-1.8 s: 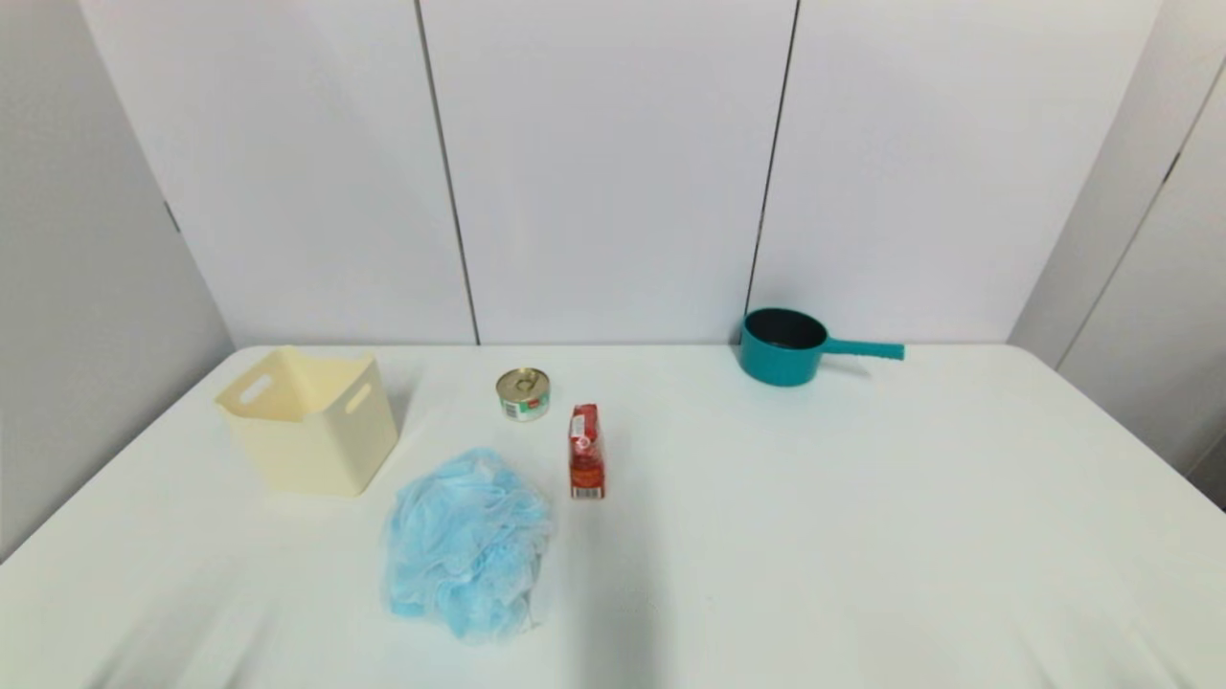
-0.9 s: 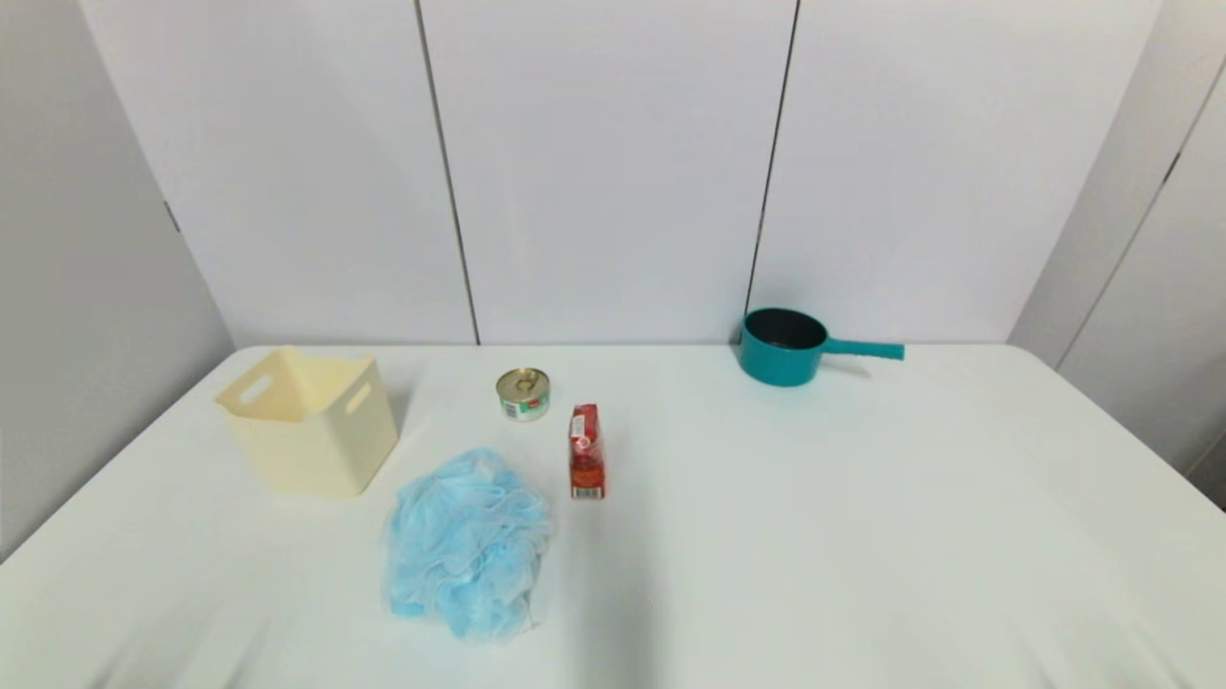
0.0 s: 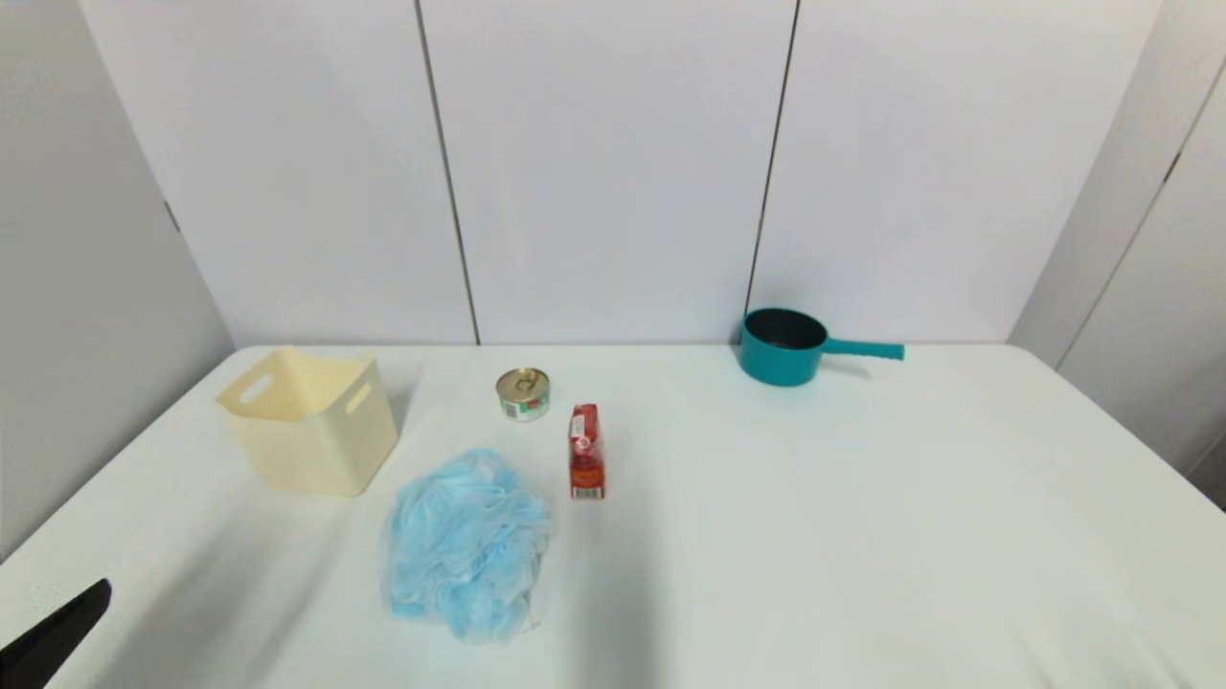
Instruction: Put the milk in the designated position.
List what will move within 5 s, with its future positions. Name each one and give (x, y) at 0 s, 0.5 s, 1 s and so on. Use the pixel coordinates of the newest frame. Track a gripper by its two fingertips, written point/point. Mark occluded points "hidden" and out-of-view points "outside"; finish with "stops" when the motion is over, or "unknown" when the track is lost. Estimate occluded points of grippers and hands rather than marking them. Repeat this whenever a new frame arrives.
red milk carton: (586, 452) (586, 452) (586, 452) (586, 452) (586, 452) (586, 452) (586, 452) (586, 452) (583, 452) (580, 452) (580, 410)
robot's left gripper: outside/(119, 576) (241, 338)/(317, 440) (391, 257)/(475, 319) (455, 290)/(545, 332) (470, 326)/(566, 367) (517, 380)/(607, 418) (534, 390)/(619, 426) (536, 402)/(619, 438) (554, 413)/(597, 432) (570, 421)/(580, 425) (582, 388)/(592, 392)

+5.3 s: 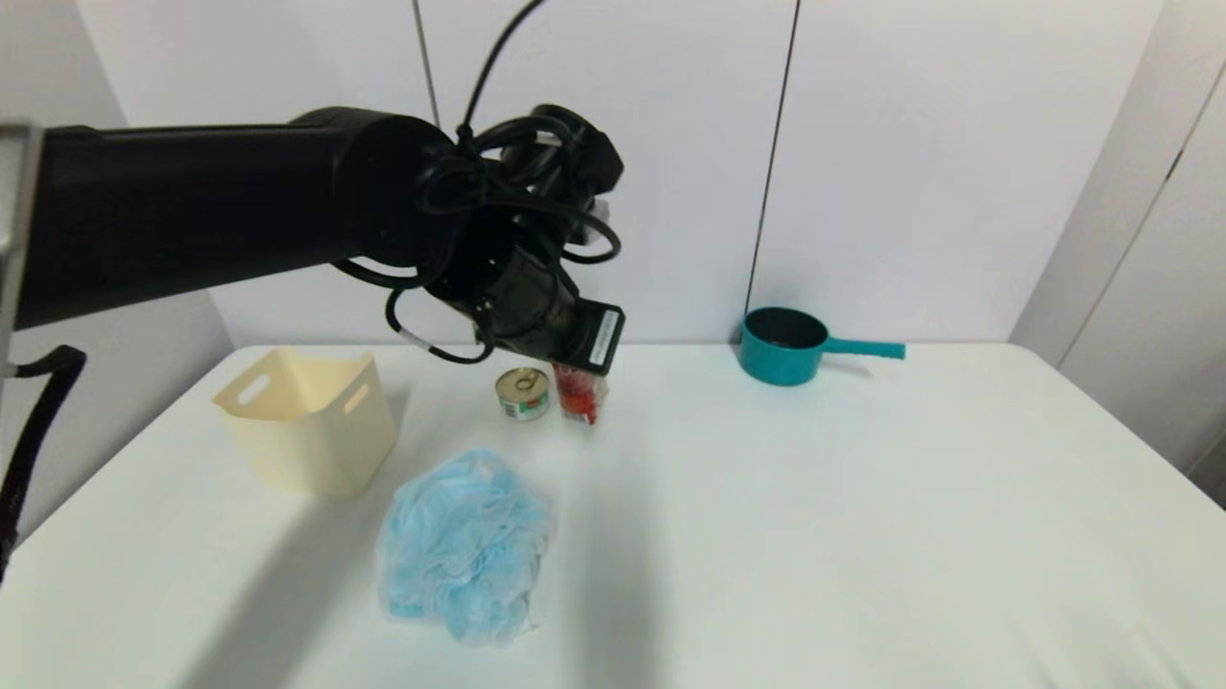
red milk carton: (580, 377) (465, 278) (402, 274) (375, 284) (371, 295) (372, 314) (377, 332) (385, 349) stops
robot's left gripper: (564, 346)/(575, 349) (454, 243)/(464, 246) (389, 257)/(398, 260) (346, 263)/(354, 267) (357, 271)/(365, 275) (363, 298)/(371, 301) (362, 318)/(370, 321) (370, 332)/(377, 335) (360, 328)/(391, 341) (349, 319)/(399, 338) (324, 274)/(390, 292)

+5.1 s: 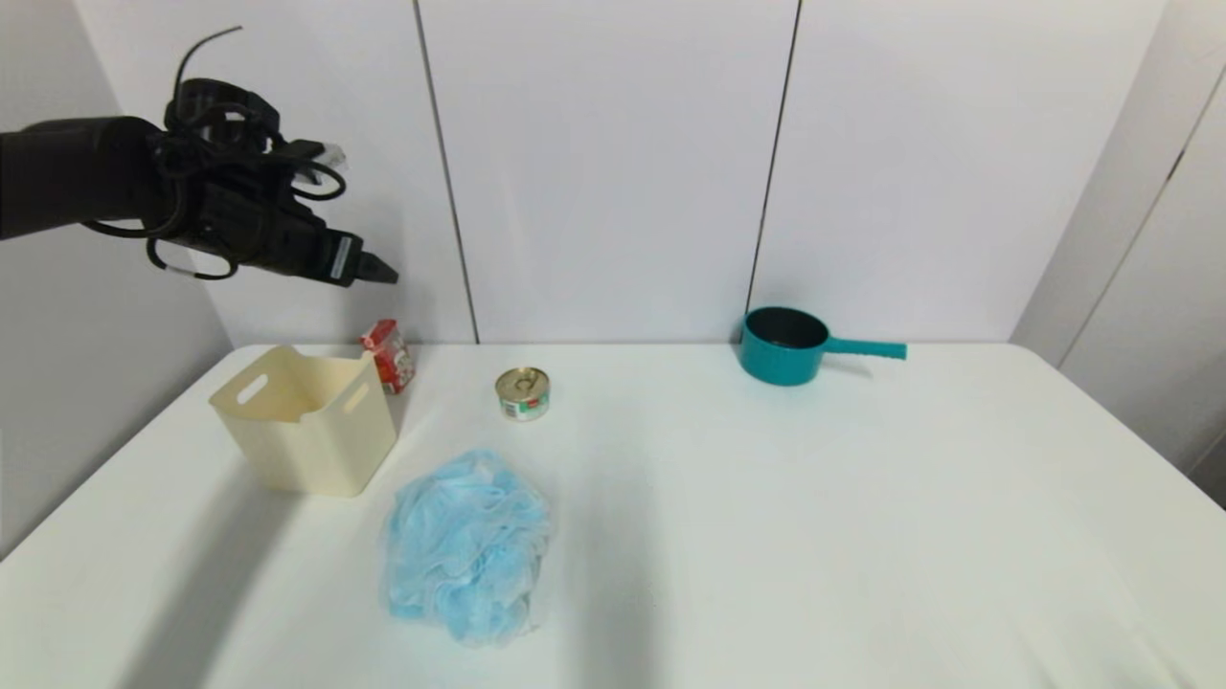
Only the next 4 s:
robot's left gripper: (318, 265)/(386, 283) (249, 175)/(338, 197) (125, 180)/(247, 200) outside/(76, 396) outside/(15, 618) outside outside outside outside

